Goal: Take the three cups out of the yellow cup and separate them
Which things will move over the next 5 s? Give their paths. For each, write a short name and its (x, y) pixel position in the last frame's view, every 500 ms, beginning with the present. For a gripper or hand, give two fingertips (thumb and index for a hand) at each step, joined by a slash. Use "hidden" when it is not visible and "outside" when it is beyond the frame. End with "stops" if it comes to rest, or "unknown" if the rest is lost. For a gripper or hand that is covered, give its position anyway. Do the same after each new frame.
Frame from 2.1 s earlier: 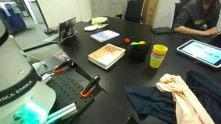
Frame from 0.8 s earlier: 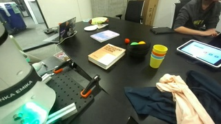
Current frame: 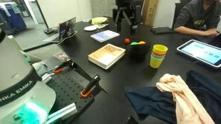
gripper: (133, 34)/(120, 32) (154, 46)/(142, 43) (170, 51)/(159, 47) (172, 52)/(163, 47) (176, 50)/(167, 45) (170, 49)/(162, 44) (166, 49)/(158, 45) (163, 49)/(156, 44) (160, 49)/(153, 44) (162, 49)/(155, 45) (163, 51)/(155, 47)

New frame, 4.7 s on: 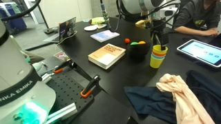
yellow cup: (159, 53) (160, 54) (160, 56) (159, 57) (157, 53) (156, 45) (147, 38) (135, 40) (131, 47) (132, 54) (132, 58)
orange cup: (158, 55) (159, 56) (159, 58) (159, 59) (157, 55) (155, 47) (147, 41) (135, 42) (130, 50) (131, 57) (132, 61)
blue cup: (157, 58) (158, 59) (159, 61) (158, 63) (155, 62) stops
yellow cup: (156, 61) (157, 62) (158, 64) (158, 66) (154, 64) stops
gripper: (163, 50)/(155, 46) (162, 51)/(155, 47) (159, 52)/(157, 51) (156, 52)/(156, 52) (154, 48)/(154, 48) (155, 41)/(154, 41) (146, 31)/(145, 31) (132, 33)/(131, 33) (127, 42)/(127, 42) (128, 49)/(128, 49) (131, 55)/(131, 54)

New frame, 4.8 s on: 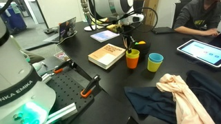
yellow cup: (132, 58) (133, 59) (133, 61) (133, 61) (133, 61) (132, 60) (132, 57) (136, 50) (139, 49) (136, 61) (137, 67)
gripper: (130, 52)/(129, 52) (131, 56)/(130, 55) (134, 56)/(129, 52) (134, 56)/(128, 51) (132, 55)/(130, 53) (131, 54)/(131, 54) (130, 51)/(130, 51) (134, 44)/(134, 44) (138, 42)/(137, 41) (134, 54)/(134, 53) (135, 60)/(135, 59)

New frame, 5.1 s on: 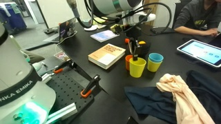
yellow cup: (137, 68) (139, 71) (141, 74) stops
blue cup: (155, 61) (155, 61) (155, 61) (155, 61) (155, 61) (156, 61) (156, 60) (156, 60) (156, 60) (157, 60) (161, 59)
yellow cup: (154, 64) (154, 64) (154, 64) (154, 64) (154, 64) (155, 64) (155, 63) (155, 62) (155, 62) (156, 63) (159, 61)
gripper: (136, 60)/(135, 60) (140, 65)/(140, 65) (140, 67)/(140, 66) (142, 65)/(140, 59) (147, 57)/(140, 50) (152, 56)/(142, 50) (155, 59)/(145, 53) (159, 57)/(147, 51) (157, 58)/(148, 54) (155, 56)/(153, 55) (155, 56)/(154, 55)

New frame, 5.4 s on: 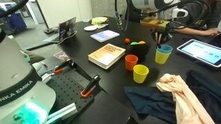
blue cup: (164, 53) (155, 54) (151, 57) (151, 58) (152, 58) (153, 57) (157, 50) (166, 46) (169, 54) (164, 61) (158, 67)
yellow cup: (162, 56) (154, 57) (150, 60) (151, 61) stops
human hand: (215, 32)/(218, 34) (215, 32)/(218, 35) (215, 32)/(218, 34) (215, 32)/(218, 34) (215, 32)/(218, 34) (215, 32)/(218, 34) (215, 32)/(218, 34) (215, 32)/(218, 34) (215, 32)/(218, 35) (215, 32)/(218, 35) (215, 21)/(218, 22)
gripper: (159, 48)/(158, 48) (150, 50)/(149, 50) (148, 53)/(147, 52) (150, 54)/(147, 53) (151, 55)/(147, 53) (149, 53)/(149, 52) (153, 45)/(153, 45) (161, 40)/(161, 40) (164, 48)/(163, 48) (159, 56)/(158, 55) (154, 60)/(153, 60)

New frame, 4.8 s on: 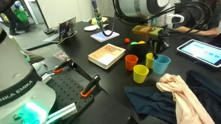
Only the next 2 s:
blue cup: (161, 64) (154, 71) (152, 69) (150, 68) (150, 68)
human hand: (214, 32)/(218, 35) (216, 5)/(220, 2) (214, 2)/(219, 0) (212, 2)/(217, 0) (211, 2)/(215, 0)
gripper: (156, 59)/(155, 58) (154, 63)/(151, 62) (157, 64)/(147, 59) (155, 62)/(144, 56) (151, 57)/(140, 51)

